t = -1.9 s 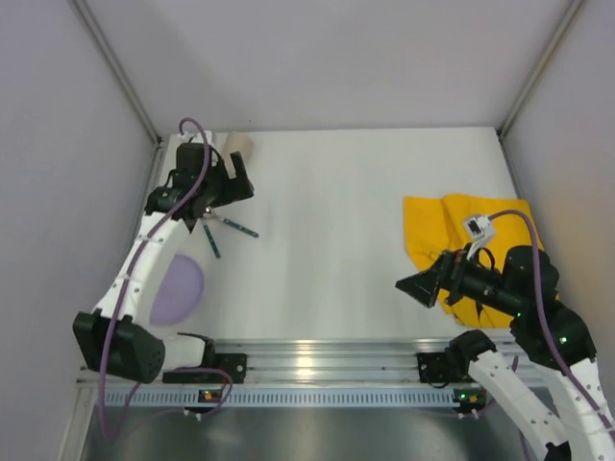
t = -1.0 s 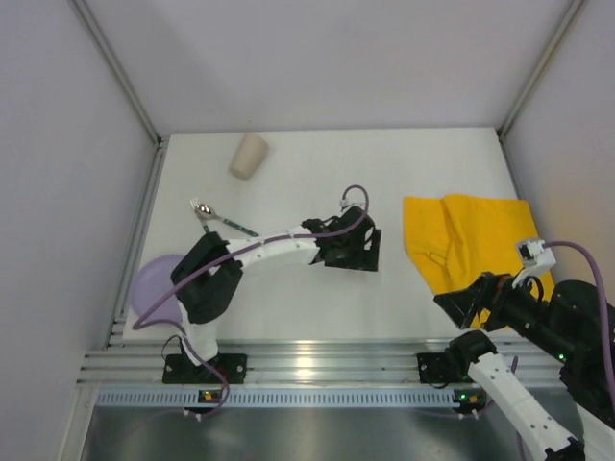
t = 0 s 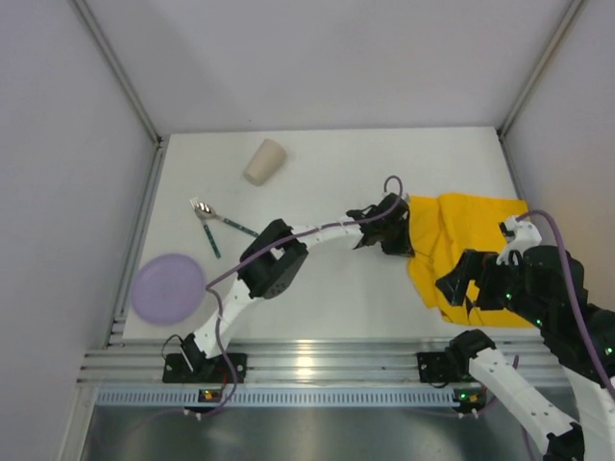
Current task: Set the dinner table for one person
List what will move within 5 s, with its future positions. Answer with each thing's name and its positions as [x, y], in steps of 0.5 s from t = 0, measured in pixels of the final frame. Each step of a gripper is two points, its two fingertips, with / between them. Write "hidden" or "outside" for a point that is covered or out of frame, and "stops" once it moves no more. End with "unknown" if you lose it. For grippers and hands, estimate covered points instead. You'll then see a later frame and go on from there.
yellow cloth placemat: [475, 258] [397, 247] [396, 247] [396, 247] [395, 251] [363, 274] [363, 273] [359, 258] stops
beige cup: [264, 161] [272, 166] [283, 175] [290, 183] [288, 188] [249, 198] hidden [247, 203] [247, 203] [245, 204] [256, 193]
robot's left gripper: [411, 254]/[411, 254] [303, 226]/[333, 226] [293, 287]/[322, 287] [333, 268]/[335, 268] [303, 271]/[303, 271] [253, 302]/[286, 294] [258, 223]/[291, 216] [250, 173]/[279, 167] [243, 184]/[272, 185] [246, 191]/[260, 193] [235, 183]/[235, 183]
robot's right gripper: [438, 280]/[475, 280] [408, 272]/[443, 275] [404, 269]/[438, 272] [405, 273]/[440, 275] [400, 281]/[434, 284] [391, 279]/[424, 282] [387, 266]/[419, 272] [372, 238]/[401, 243] [377, 230]/[408, 235] [392, 241]/[425, 246] [399, 247]/[431, 254]

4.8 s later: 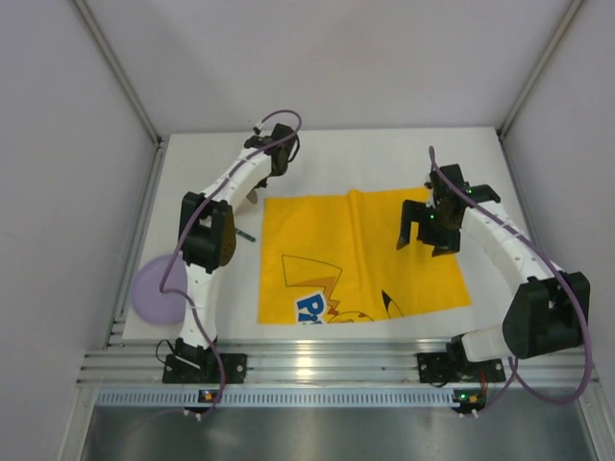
beige cup: [238, 195] [292, 189] [324, 189] [382, 197] [408, 208] [424, 219] [426, 217] [426, 217] [426, 217] hidden [426, 217]
robot's left gripper: [237, 186]/[237, 186] [272, 179]/[272, 179] [307, 184]/[307, 184] [364, 180]/[364, 180] [397, 203]/[397, 203] [401, 200]/[418, 208] [381, 185]/[412, 198] [219, 201]/[251, 194] [194, 237]/[222, 229] [207, 237]/[220, 233] [212, 229]/[212, 229]
robot's right gripper: [399, 247]/[432, 253] [404, 260]/[435, 270] [413, 266]/[443, 279] [426, 221]/[459, 234] [442, 231]/[480, 244] [440, 236]/[479, 246] [437, 238]/[476, 248] [434, 238]/[472, 246] [414, 248]/[450, 253] [399, 244]/[434, 248] [301, 208]/[331, 200]

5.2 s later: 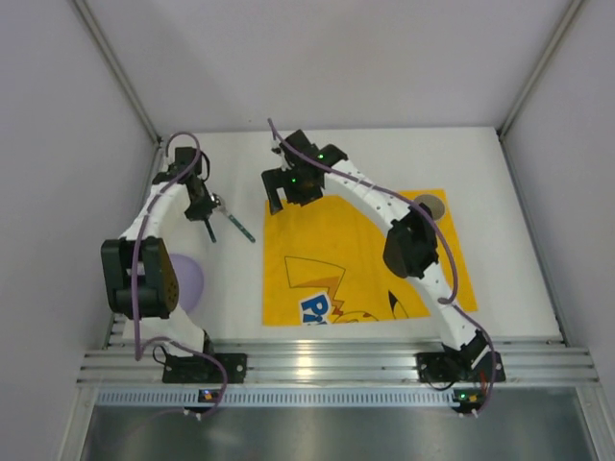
green-handled fork: [203, 211] [246, 244] [281, 258] [285, 264] stops
green-handled spoon: [233, 218] [232, 218] [232, 217] [233, 216] [239, 213] [241, 207] [241, 204] [252, 201] [278, 197] [313, 215] [332, 225]
robot's left gripper: [205, 218]/[205, 218] [251, 251]/[252, 251] [282, 266]/[283, 265] [259, 233]/[274, 229] [230, 219]/[239, 215] [228, 215]/[237, 212] [235, 203]/[243, 200] [238, 201]/[238, 201] [264, 191]/[265, 191] [313, 208]/[313, 208] [328, 218]/[329, 218]
robot's right gripper: [271, 214]/[299, 206] [286, 219]/[316, 211] [364, 179]/[402, 178] [379, 220]/[417, 216] [389, 216]/[428, 214] [391, 218]/[430, 216] [388, 220]/[427, 217] [387, 222]/[425, 219] [327, 214]/[357, 212] [322, 234]/[347, 237] [326, 240]/[344, 243]

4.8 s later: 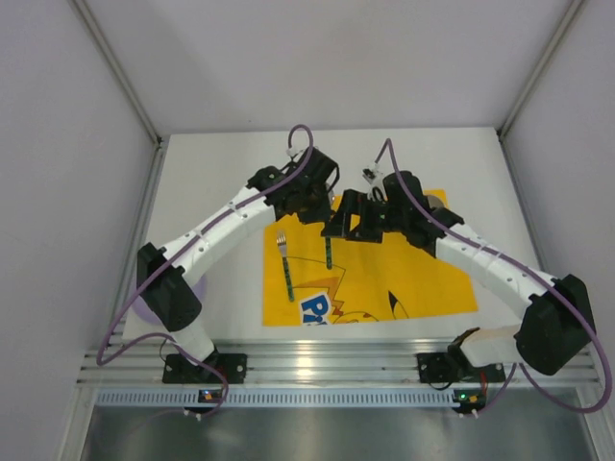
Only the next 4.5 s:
green-handled spoon: [329, 229] [336, 222] [372, 254] [399, 275] [407, 274] stops
purple plate: [168, 289] [168, 289] [168, 289] [168, 289] [168, 289] [166, 288] [205, 245] [298, 225] [336, 252] [339, 255]
robot's left gripper: [326, 218]/[327, 218] [335, 210]/[335, 210] [274, 234]/[298, 229] [205, 267]/[228, 262] [193, 264]/[213, 260] [195, 275]/[206, 273] [200, 258]/[200, 258] [342, 229]/[342, 229] [364, 266]/[370, 269] [318, 233]/[355, 244]
robot's right gripper: [322, 233]/[345, 237] [333, 249]/[336, 249] [369, 268]/[370, 268] [403, 299]/[404, 299] [400, 298]/[415, 302] [402, 285]/[427, 293] [408, 275]/[433, 282] [423, 267]/[450, 274] [432, 277]/[466, 285] [431, 263]/[467, 266]

